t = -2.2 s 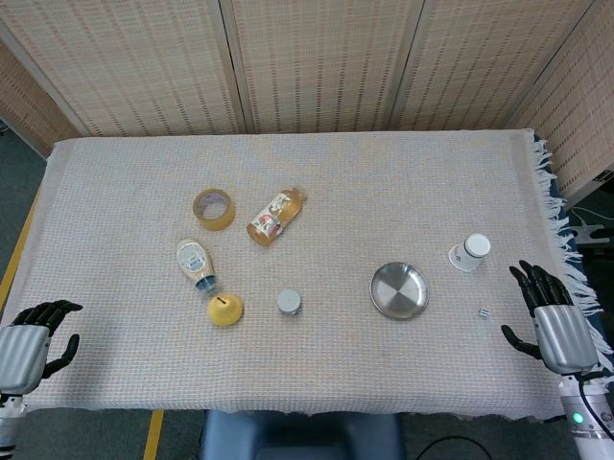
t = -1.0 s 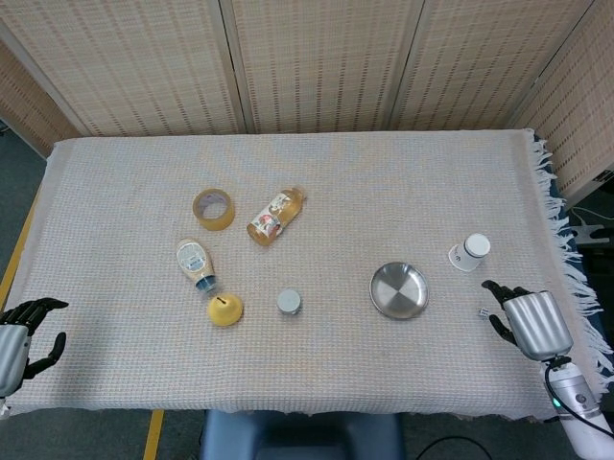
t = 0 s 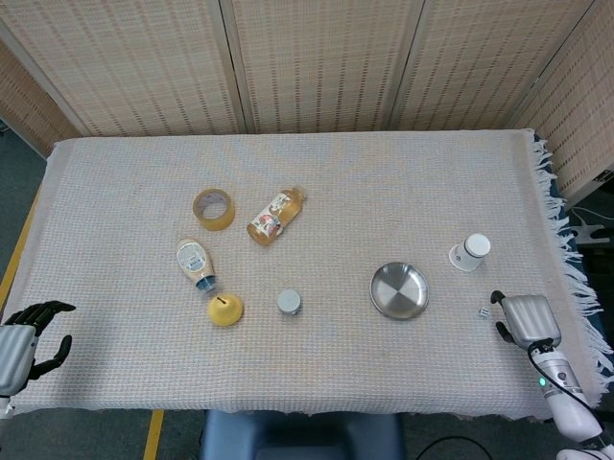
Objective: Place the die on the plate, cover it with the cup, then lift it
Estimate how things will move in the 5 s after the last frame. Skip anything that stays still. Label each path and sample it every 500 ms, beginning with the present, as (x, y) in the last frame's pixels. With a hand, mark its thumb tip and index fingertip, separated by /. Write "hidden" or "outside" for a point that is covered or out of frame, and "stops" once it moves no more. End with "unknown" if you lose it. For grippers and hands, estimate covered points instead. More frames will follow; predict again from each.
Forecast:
small white die: (484, 312) (484, 312) (483, 314) (482, 315) (469, 314) (428, 305) (410, 294) (403, 287) stops
right robot hand: (498, 324)/(492, 301) (499, 325)/(495, 306) (491, 324)/(487, 308) (484, 322)/(482, 310) (472, 319)/(469, 308) (432, 310)/(428, 299) (417, 301)/(413, 285) (426, 288)/(416, 258) (458, 271)/(449, 238) (480, 262)/(474, 229) (477, 263)/(473, 230)

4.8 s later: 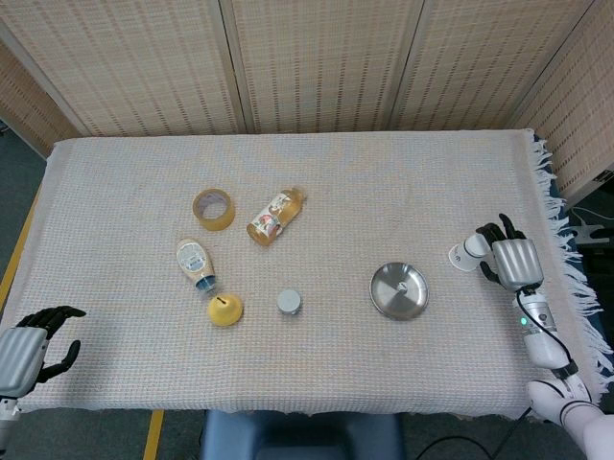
small white die: (402, 287) (402, 287) (402, 287) (402, 287) (402, 287) (402, 287) (402, 287) (387, 299) hidden hidden hidden
round metal plate: (399, 290) (399, 290) (399, 290) (399, 290) (399, 290) (399, 290) (399, 290) (381, 308) (381, 308) (383, 305) (379, 309)
white paper cup: (469, 252) (465, 250) (460, 253) (465, 256) (469, 255) (468, 256) (454, 257) (405, 276) (394, 287) (389, 287) (378, 295)
right robot hand: (482, 263)/(477, 231) (471, 263)/(466, 229) (460, 266)/(453, 234) (468, 267)/(461, 237) (471, 264)/(466, 235) (470, 264)/(467, 239) (456, 264)/(454, 241) (411, 286)/(404, 262) (399, 296)/(391, 272) (392, 298)/(383, 274) (376, 306)/(368, 283)

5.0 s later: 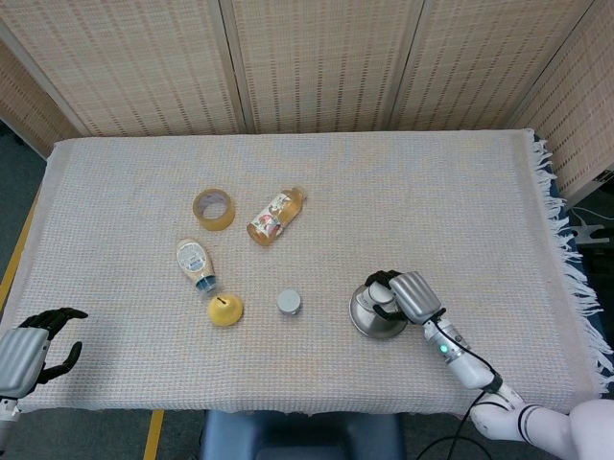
white paper cup: (377, 296) (381, 292) (375, 301) (376, 304) (381, 297) (377, 303) (381, 296) (402, 286) (436, 276) (446, 276) (443, 274)
right robot hand: (375, 307)/(366, 284) (381, 302)/(372, 280) (375, 311)/(366, 290) (376, 313)/(367, 292) (381, 306)/(372, 287) (377, 314)/(367, 294) (381, 307)/(372, 287) (401, 297)/(394, 276) (435, 287)/(430, 265) (448, 292)/(442, 256) (449, 295)/(440, 244)

